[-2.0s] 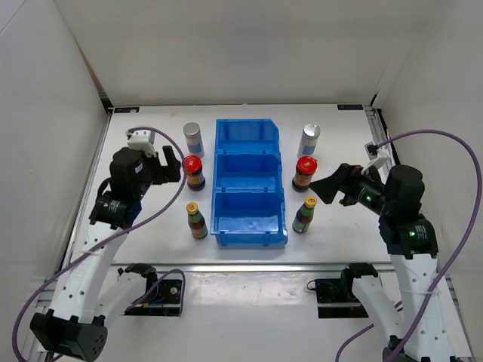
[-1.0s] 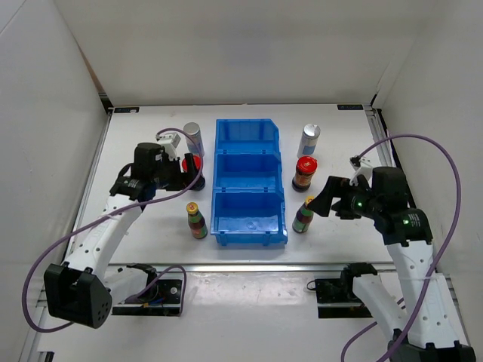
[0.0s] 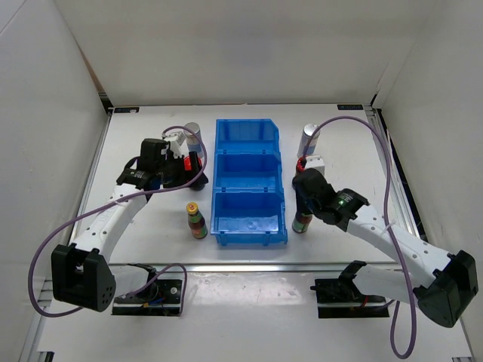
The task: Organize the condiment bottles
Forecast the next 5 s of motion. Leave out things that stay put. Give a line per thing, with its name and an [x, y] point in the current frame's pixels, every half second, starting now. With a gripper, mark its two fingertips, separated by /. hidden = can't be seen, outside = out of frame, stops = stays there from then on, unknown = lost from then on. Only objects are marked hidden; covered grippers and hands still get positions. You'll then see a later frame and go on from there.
yellow-capped sauce bottle: [303, 215] [308, 209] [292, 203] [267, 208] stops
robot's left gripper: [186, 181]/[207, 180] [186, 182]/[207, 180] [186, 182]/[207, 180] [186, 183]/[207, 181] [175, 182]/[198, 178] [167, 173]/[191, 168] [184, 179]/[207, 183] [139, 114]/[161, 103] [151, 183]/[176, 183] [176, 194]/[199, 196] [184, 196]/[207, 199]
robot's right gripper: [300, 202]/[310, 201] [304, 189]/[314, 187] [283, 180]/[293, 177] [259, 188]/[268, 185] [256, 189]/[274, 186] [268, 180]/[298, 180] [288, 187]/[317, 191] [290, 185]/[318, 194] [309, 191]/[334, 204] stops

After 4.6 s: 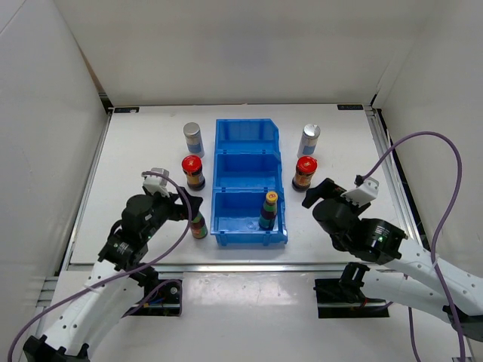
yellow-capped sauce bottle: [196, 220] [196, 220] [196, 220] [204, 213] [217, 202] [225, 213] [230, 214] stops
robot's left gripper: [179, 194]/[201, 197] [185, 197]/[208, 201] [190, 203]/[209, 206] [183, 189]/[194, 191] [203, 157]/[215, 160] [228, 199]/[237, 204] [226, 189]/[250, 200] [213, 140]/[244, 151] [141, 161]/[173, 162] [140, 169]/[170, 168] [144, 170]/[174, 169]
robot's right gripper: [309, 190]/[334, 203] [309, 189]/[334, 203] [310, 190]/[334, 204] [311, 189]/[335, 203] [312, 189]/[335, 203] [314, 190]/[336, 205] [314, 190]/[337, 205] [299, 178]/[330, 185] [299, 164]/[327, 166] [294, 165]/[319, 167] [292, 166]/[311, 168]

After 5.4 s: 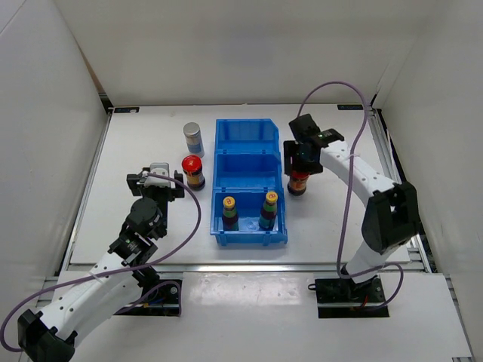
red-lidded jar: [299, 178] [278, 163] [267, 172] [266, 175] stops
red-lidded jar: [194, 173] [194, 173] [194, 173] [194, 173] [194, 173] [194, 173] [194, 171] [201, 160] [216, 139] [231, 156] [233, 169]
robot's left gripper: [145, 170]/[175, 170] [147, 170]/[177, 170] [149, 169]/[179, 171] [153, 171]/[182, 173] [161, 150]/[189, 150] [177, 151]/[203, 154] [181, 163]/[205, 164] [180, 167]/[199, 167] [184, 114]/[207, 116] [220, 156]/[237, 163] [223, 161]/[243, 171]
robot's right gripper: [289, 173]/[308, 172] [268, 159]/[288, 156] [257, 163]/[276, 161] [256, 167]/[280, 165] [288, 158]/[315, 162] [284, 162]/[310, 165] [290, 158]/[315, 163] stops

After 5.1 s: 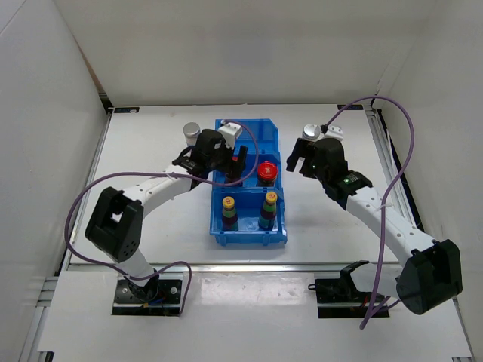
silver-lidded shaker with blue label: [309, 142] [309, 142] [309, 142] [309, 142] [305, 136] [285, 116] [260, 133] [264, 137] stops
robot's left gripper: [223, 156]/[244, 166] [183, 140]/[210, 147] [162, 169]/[189, 175] [163, 167]/[191, 172] [163, 166]/[191, 171] [163, 166]/[191, 171] [165, 167]/[193, 173] [166, 167]/[194, 173] [171, 160]/[198, 164] [186, 108]/[212, 107] [179, 128]/[203, 128]
robot's right gripper: [289, 159]/[313, 164] [292, 156]/[318, 160] [289, 120]/[314, 121] [296, 131]/[321, 132] [303, 136]/[319, 138] [278, 106]/[296, 105] [255, 134]/[270, 131] [256, 132]/[279, 128] [317, 110]/[345, 121] [303, 160]/[326, 168] [309, 153]/[329, 163]

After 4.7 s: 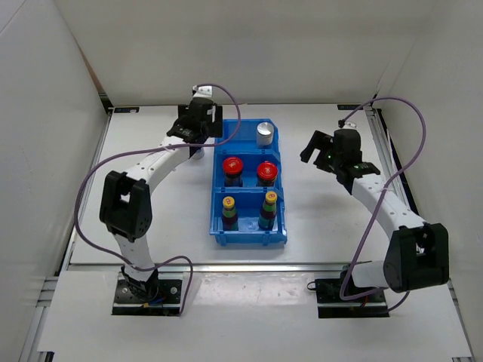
silver-lidded shaker with blue label: [194, 140] [193, 140] [192, 140] [199, 120] [219, 115] [231, 139] stops
robot's left gripper: [189, 125]/[213, 126] [175, 129]/[199, 127] [177, 134]/[198, 132] [175, 116]/[193, 114] [218, 105]/[235, 108] [224, 132]/[239, 136] [218, 117]/[242, 123] [151, 144]/[180, 142] [142, 175]/[169, 169] [133, 180]/[158, 169] unknown
robot's right gripper: [303, 154]/[325, 162] [308, 153]/[328, 162] [307, 152]/[326, 162] [306, 152]/[326, 162] [307, 152]/[326, 162] [311, 151]/[329, 162] [311, 152]/[329, 163] [322, 156]/[342, 169] [336, 169]/[357, 185] [325, 180]/[346, 195] unknown

